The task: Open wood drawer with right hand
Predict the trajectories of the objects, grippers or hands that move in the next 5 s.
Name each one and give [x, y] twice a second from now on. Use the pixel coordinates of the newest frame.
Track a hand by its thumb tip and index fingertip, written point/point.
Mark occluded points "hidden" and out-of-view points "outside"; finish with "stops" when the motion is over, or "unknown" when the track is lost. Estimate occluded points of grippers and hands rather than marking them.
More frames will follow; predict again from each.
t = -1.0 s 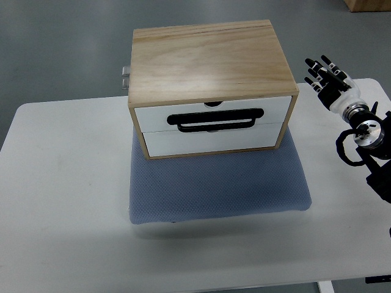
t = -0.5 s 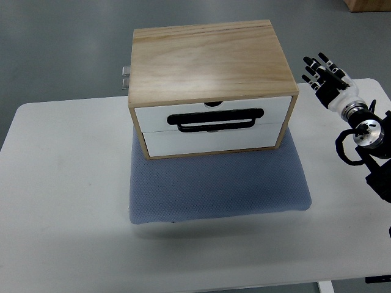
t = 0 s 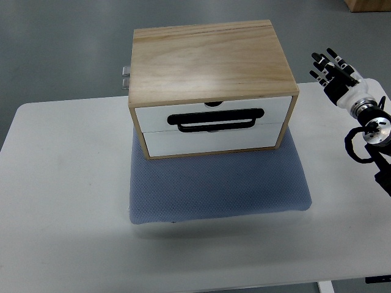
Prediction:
black and white robot hand: [313, 55]/[329, 50] [319, 53]/[334, 47] [323, 51]/[338, 45] [327, 47]/[343, 40] [341, 32]/[359, 21] outside outside [276, 11]/[238, 0] [249, 93]/[200, 59] [228, 123]/[184, 83] [220, 136]/[182, 95]

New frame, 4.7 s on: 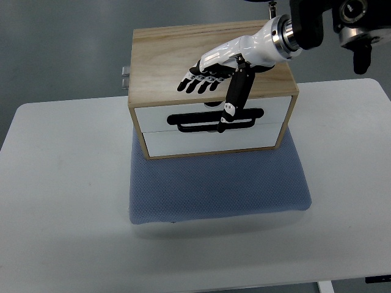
white-front wooden drawer with black handle: [213, 112] [213, 112] [213, 112] [213, 112] [213, 112] [214, 118] [217, 125] [219, 131] stops
black and white robot hand: [220, 131]/[180, 89] [220, 140]/[183, 100] [220, 150]/[187, 110] [221, 159]/[191, 120] [223, 159]/[193, 120] [230, 168]/[197, 132] [242, 181]/[203, 150] [253, 189]/[207, 161] [250, 152]/[203, 119] [241, 87]/[194, 45] outside

